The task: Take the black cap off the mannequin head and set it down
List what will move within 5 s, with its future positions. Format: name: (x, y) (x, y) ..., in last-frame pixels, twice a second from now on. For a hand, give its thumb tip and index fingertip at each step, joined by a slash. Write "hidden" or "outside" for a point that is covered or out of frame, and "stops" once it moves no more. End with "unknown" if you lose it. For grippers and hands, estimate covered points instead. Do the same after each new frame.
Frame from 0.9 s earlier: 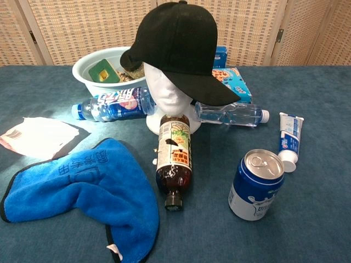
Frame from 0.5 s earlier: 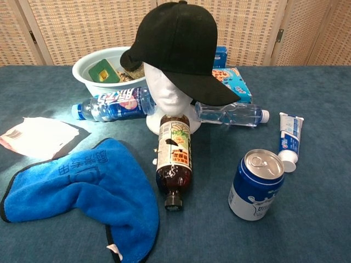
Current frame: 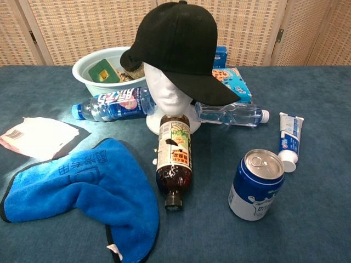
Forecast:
black baseball cap: (183, 50) (183, 50) (183, 50) (183, 50) (183, 50) (182, 50) (180, 48) (177, 43) (179, 38) (174, 22) (165, 5)
five-fingered robot hand: outside (309, 104)/(292, 67) (274, 104)/(266, 74) (249, 105)/(245, 79) (238, 105)/(235, 80) (231, 103)/(230, 79) (229, 96)/(226, 74) (229, 81)/(225, 60) (230, 58)/(226, 39) (219, 22)/(217, 12) outside

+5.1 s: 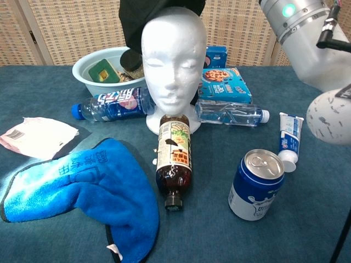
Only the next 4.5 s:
black baseball cap: (163, 1) (193, 2) (279, 11) (259, 37) (253, 59) (262, 79) (269, 90) (278, 107) stops
five-fingered robot hand: outside outside outside (282, 33)/(283, 22) (281, 76)/(278, 63) (285, 107)/(278, 70) (301, 130)/(279, 65) (323, 131)/(297, 62) (339, 115)/(317, 39) outside

